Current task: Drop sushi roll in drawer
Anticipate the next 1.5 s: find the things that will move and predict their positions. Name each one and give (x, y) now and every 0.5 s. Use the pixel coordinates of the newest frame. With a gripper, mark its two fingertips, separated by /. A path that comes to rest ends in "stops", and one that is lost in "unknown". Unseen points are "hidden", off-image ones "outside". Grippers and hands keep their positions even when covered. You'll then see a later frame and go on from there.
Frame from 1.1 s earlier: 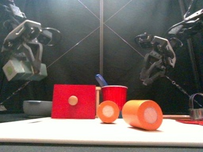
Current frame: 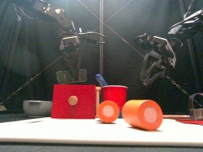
green toy sushi roll: (72, 76) (73, 82) (73, 81) hidden
wooden drawer with red front: (75, 102) (71, 102) stops
left gripper: (76, 81)/(73, 80) (77, 87)/(75, 86) (77, 86)/(75, 85) (76, 88)/(78, 86)
right gripper: (141, 80)/(145, 84) (141, 79)/(145, 84) (142, 77)/(146, 82) (143, 76)/(146, 80)

